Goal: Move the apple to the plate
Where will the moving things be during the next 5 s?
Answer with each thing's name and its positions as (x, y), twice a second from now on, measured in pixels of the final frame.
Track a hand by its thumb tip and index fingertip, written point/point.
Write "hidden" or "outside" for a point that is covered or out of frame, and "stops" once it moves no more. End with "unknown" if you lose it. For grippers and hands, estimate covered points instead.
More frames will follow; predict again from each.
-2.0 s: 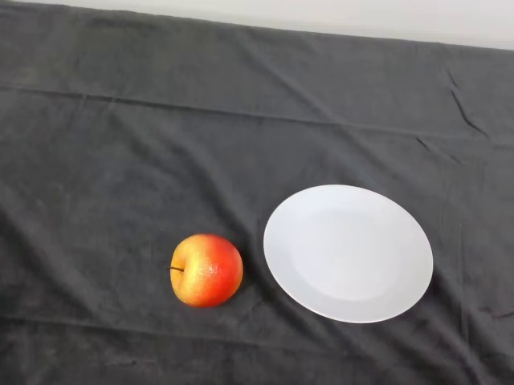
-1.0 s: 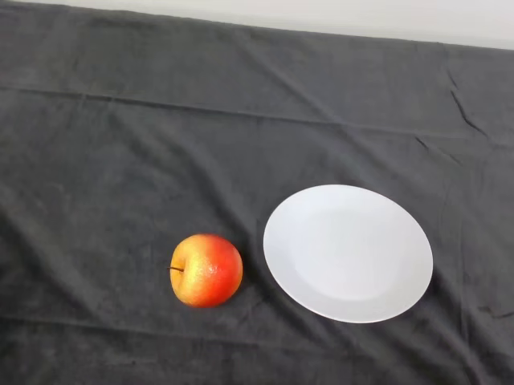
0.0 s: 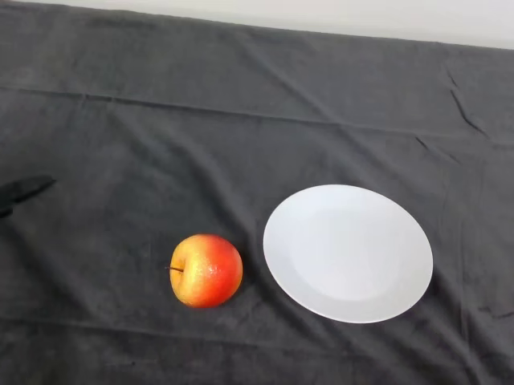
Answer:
red and yellow apple: (206, 270) (206, 270) (206, 270) (212, 273) (209, 269) (209, 270) (220, 261) (236, 218) (262, 172) (317, 179) (341, 207)
black robot hand: (55, 180)/(0, 72) (136, 214)/(0, 60) (177, 257)/(91, 81) (198, 294)/(155, 113) (209, 318)/(179, 138) (221, 330)/(204, 160) (241, 306)/(253, 222) (260, 265)/(271, 180) (284, 217)/(293, 132) (337, 226)/(351, 141) (357, 256)/(380, 173)

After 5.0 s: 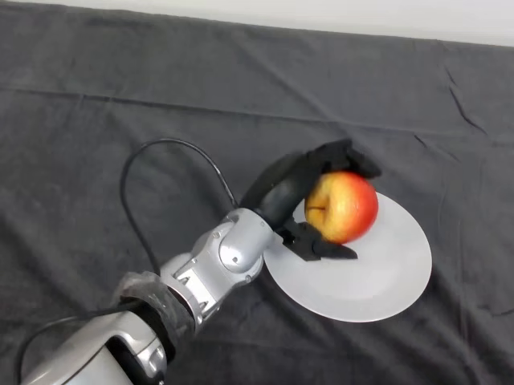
red and yellow apple: (341, 207) (346, 240) (347, 236) (345, 245) (340, 243) (341, 248) (338, 245) (339, 243) (341, 246) stops
black robot hand: (357, 256)/(380, 173) (356, 290)/(387, 213) (357, 286)/(389, 208) (351, 302)/(375, 157) (323, 285)/(345, 132) (261, 217)/(256, 47) (174, 174)/(112, 0) (87, 184)/(0, 16) outside outside outside

